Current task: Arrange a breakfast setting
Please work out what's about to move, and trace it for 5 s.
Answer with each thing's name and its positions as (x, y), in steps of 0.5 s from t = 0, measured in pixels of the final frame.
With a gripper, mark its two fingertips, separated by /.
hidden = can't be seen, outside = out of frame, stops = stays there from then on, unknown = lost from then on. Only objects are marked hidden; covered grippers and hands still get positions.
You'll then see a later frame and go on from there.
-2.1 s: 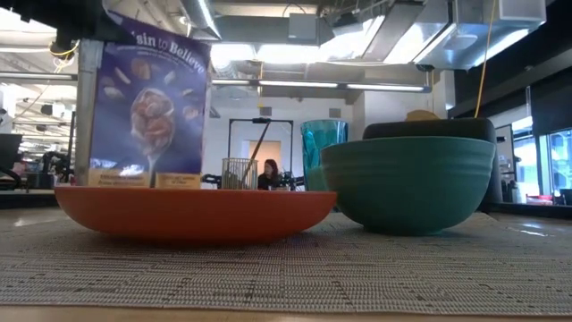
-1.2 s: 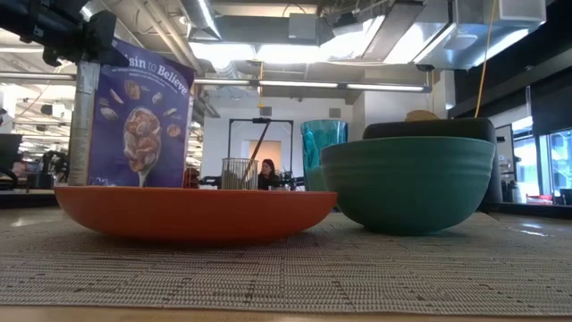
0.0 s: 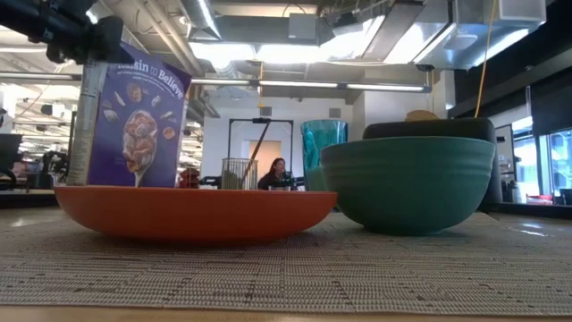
robot's left gripper: (129, 62)/(136, 61) (114, 20)/(129, 13) outside (240, 11)/outside (230, 39)/(240, 25) (228, 42)/(240, 28) (229, 33)/(239, 15) (224, 36)/(235, 20) (224, 30)/(234, 11) (223, 29)/(234, 12) (244, 1)/outside
robot's right gripper: outside outside outside/(343, 18) (401, 66)/(415, 73) (403, 80)/(413, 90) (405, 78)/(413, 83) (396, 71)/(404, 77) (405, 101)/(413, 103) (411, 104)/(416, 107) (407, 103)/(414, 106) (410, 110)/(414, 113)

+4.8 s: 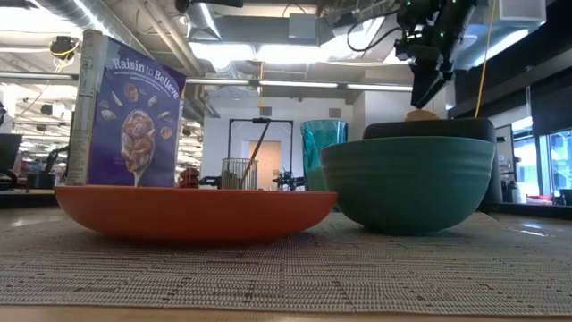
bagel half: (422, 133) (422, 133) (414, 115) (382, 49) (356, 0) hidden hidden (264, 21) (191, 92) (179, 161) (179, 178)
robot's left gripper: (243, 3)/outside outside (247, 6)/outside (267, 4)/outside outside outside outside (247, 26)/(248, 21) (175, 113)/(176, 108) (179, 168)/(180, 162) (165, 165)/(172, 146)
robot's right gripper: (411, 107)/(416, 110) (414, 121)/(417, 123) (412, 108)/(412, 108) (388, 38)/(388, 39) outside outside outside outside outside outside outside

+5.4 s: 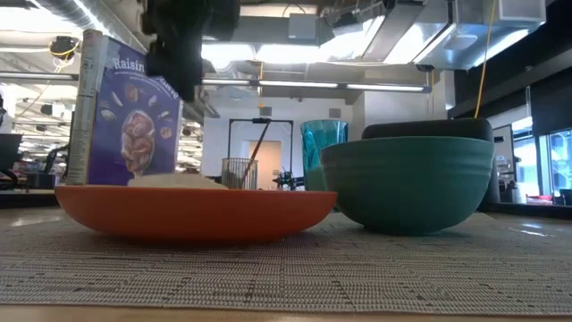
robot's left gripper: (190, 102)/(196, 86) (119, 63)/(120, 49) outside outside outside outside outside outside outside outside outside
robot's right gripper: outside outside outside outside/(345, 0) outside/(349, 11) (347, 4)/(354, 28) (346, 5)/(354, 29) (344, 3)/(353, 28) outside/(351, 24) outside/(352, 25) outside/(344, 23)

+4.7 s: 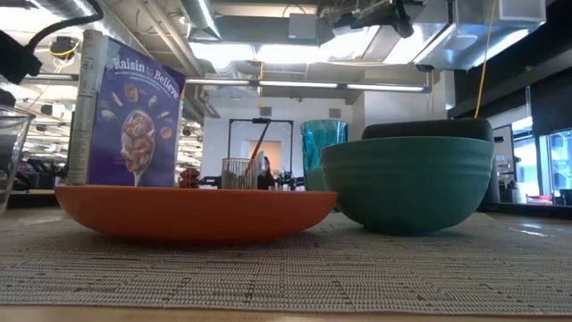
clear plastic cup: (0, 159) (0, 145) (0, 145) (0, 158) stops
red apple: hidden hidden hidden hidden hidden hidden hidden hidden (265, 16) (263, 61) (262, 110)
robot's left gripper: outside outside outside outside outside outside outside outside (250, 1)/outside (230, 14)/outside outside
robot's right gripper: outside/(349, 27) outside/(344, 20) outside/(342, 16) outside/(338, 8) outside outside outside outside outside (254, 15)/(254, 15) (247, 53)/(247, 53)

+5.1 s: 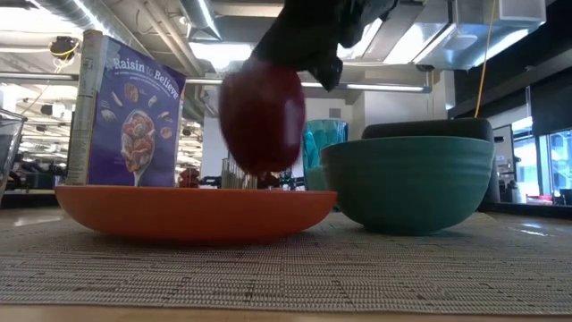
red apple: (262, 120) (264, 136) (267, 152) (268, 160) stops
robot's left gripper: outside outside outside outside (199, 53)/(205, 43) (256, 98)/(262, 91) (259, 132)/(267, 130) (260, 138)/(266, 139) (263, 137)/(264, 137) (263, 137)/(264, 137) (263, 145)/(269, 145)
robot's right gripper: (244, 67)/(244, 67) (245, 117)/(247, 120) (253, 88)/(270, 120) (259, 31)/(276, 52) (264, 21)/(277, 40) (280, 33)/(288, 50) (301, 40)/(307, 54) (303, 42)/(309, 56) stops

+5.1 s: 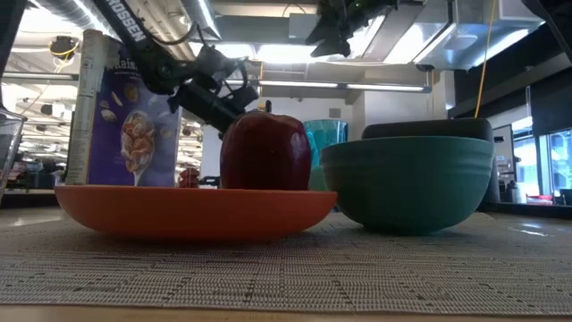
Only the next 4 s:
metal spoon: hidden hidden hidden (257, 52) (256, 26) (255, 4) (255, 0) (253, 0) (247, 0)
robot's left gripper: (267, 147)/(274, 147) (271, 144)/(272, 144) (273, 119)/(273, 119) (267, 32)/(268, 32) outside outside outside outside outside
robot's right gripper: (306, 45)/(311, 58) (315, 52)/(320, 64) (314, 50)/(319, 63) (308, 42)/(315, 60) (290, 10)/(301, 37) outside/(277, 11) (250, 1)/(259, 15) outside/(254, 8) (250, 2)/(251, 4)

